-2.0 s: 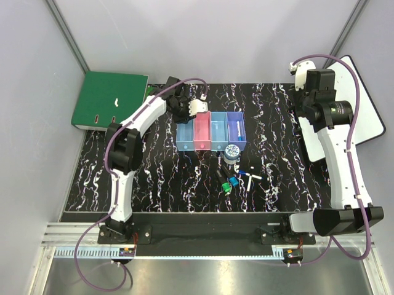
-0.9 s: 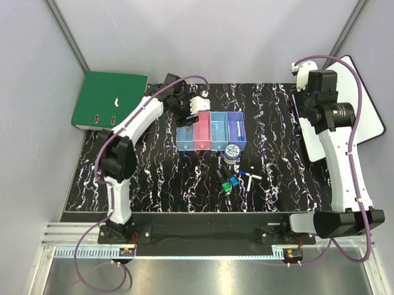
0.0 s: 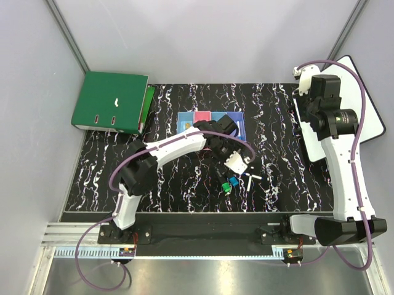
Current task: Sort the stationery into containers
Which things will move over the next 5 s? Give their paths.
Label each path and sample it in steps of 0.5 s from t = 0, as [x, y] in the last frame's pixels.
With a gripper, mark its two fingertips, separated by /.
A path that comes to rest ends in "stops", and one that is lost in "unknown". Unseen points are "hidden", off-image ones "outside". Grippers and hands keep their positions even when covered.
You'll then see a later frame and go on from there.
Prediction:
robot's left gripper: [235, 151]/[222, 166] [241, 149]/[226, 162] [239, 149]/[225, 163] [238, 144]/[224, 159] [239, 146]/[225, 160] [238, 148]/[225, 161] [236, 149]/[226, 160] [229, 152]/[219, 163] [227, 136]/[219, 150] [206, 117]/[203, 133] [187, 111]/[187, 126]
robot's right gripper: [304, 110]/[310, 109] [308, 113]/[314, 112] [307, 113]/[313, 112] [307, 113]/[313, 112] [308, 114]/[314, 112] [307, 114]/[313, 113] [310, 115]/[316, 114] stops

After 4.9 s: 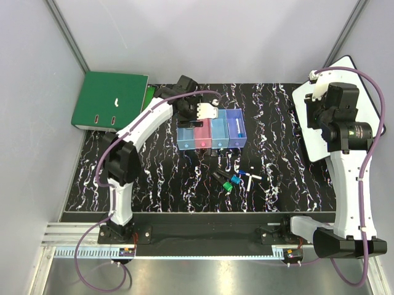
robot's left gripper: [189, 111]/[189, 126] [186, 113]/[186, 128] [182, 118]/[182, 132] [182, 118]/[182, 132] [184, 116]/[181, 130] [188, 117]/[182, 130] [186, 117]/[179, 130] [186, 120]/[178, 132] [187, 122]/[180, 134] [187, 123]/[180, 136] [188, 124]/[181, 138]

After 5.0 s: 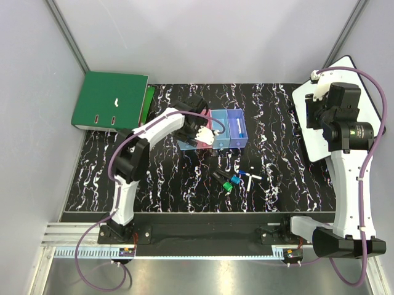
white marker with black cap: [250, 180] [250, 180] [250, 180] [250, 180] [250, 180] [251, 180] [252, 181] [256, 174] [257, 150] [247, 123] [227, 116]
robot's left gripper: [188, 124]/[181, 138] [191, 109]/[186, 126] [180, 108]/[181, 127] [169, 121]/[177, 140] [165, 120]/[173, 140] [166, 120]/[174, 140] [167, 120]/[174, 140] [167, 119]/[174, 139] [167, 120]/[174, 141] [168, 125]/[175, 145] [169, 126]/[175, 146]
robot's right gripper: [309, 116]/[316, 115] [308, 116]/[316, 115] [282, 138]/[287, 135] [264, 166]/[267, 162] [250, 169]/[254, 168] [249, 169]/[255, 167] [250, 171]/[255, 170] [253, 171]/[253, 171] [255, 150]/[255, 150] [243, 110]/[243, 110] [224, 105]/[224, 105]

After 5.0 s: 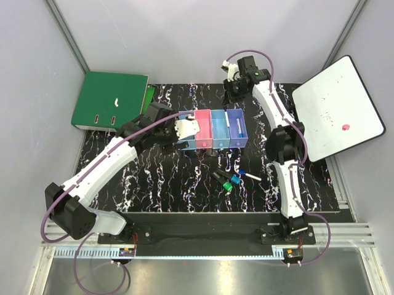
white marker with black cap: [227, 116] [223, 121] [219, 130] [214, 133] stops
white marker with blue cap: [249, 175] [249, 175] [249, 175] [249, 175] [249, 175] [249, 175] [249, 175] [248, 176] [244, 158] [232, 127] [220, 122]
robot's right gripper: [224, 105]/[224, 105] [222, 113]/[222, 113] [217, 120]/[220, 120] [223, 117]/[227, 115] [254, 163]/[256, 159] [246, 175]/[248, 171] [242, 175]/[244, 171] [239, 173]/[239, 172] [239, 160]/[239, 160] [225, 112]/[225, 112] [219, 113]/[219, 113]

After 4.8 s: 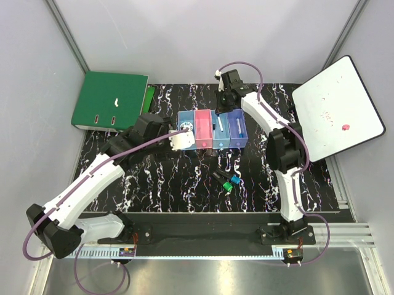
white marker with blue cap: [220, 122] [221, 124] [224, 130] stops
robot's left gripper: [164, 127]/[169, 149] [165, 128]/[170, 150] [166, 125]/[172, 147] [187, 134]/[187, 155] [218, 164]/[208, 181] [227, 174]/[216, 189] [228, 174]/[219, 187] [221, 179]/[211, 188] [222, 176]/[211, 185] [216, 181]/[213, 184] [215, 177]/[213, 181]
robot's right gripper: [218, 113]/[218, 113] [219, 114]/[220, 114] [218, 119]/[222, 118] [241, 94]/[247, 91] [280, 112]/[286, 106] [283, 114]/[290, 108] [283, 114]/[291, 108] [286, 113]/[293, 108] [286, 113]/[294, 108] stops

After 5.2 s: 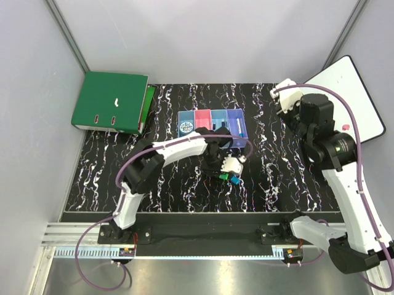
black highlighter with green cap: [216, 174] [214, 151] [212, 127] [210, 122] [203, 117] [203, 120] [204, 126] [203, 129] stops
robot's left gripper: [212, 171]/[211, 176] [211, 148]/[212, 152] [207, 124]/[210, 126] [206, 125]/[210, 125] [198, 120]/[202, 121] [198, 123]/[203, 125] [199, 126]/[205, 127] [199, 126]/[205, 128] [201, 112]/[209, 119] [225, 155]/[215, 173] [231, 168]/[217, 181]
robot's right gripper: [291, 115]/[299, 110] [297, 116]/[305, 112] [298, 118]/[306, 114] [297, 121]/[304, 117] [296, 122]/[303, 117] [295, 121]/[303, 117] [296, 121]/[303, 117] [296, 121]/[303, 117] [293, 125]/[300, 120] [295, 127]/[303, 122] [297, 129]/[305, 124]

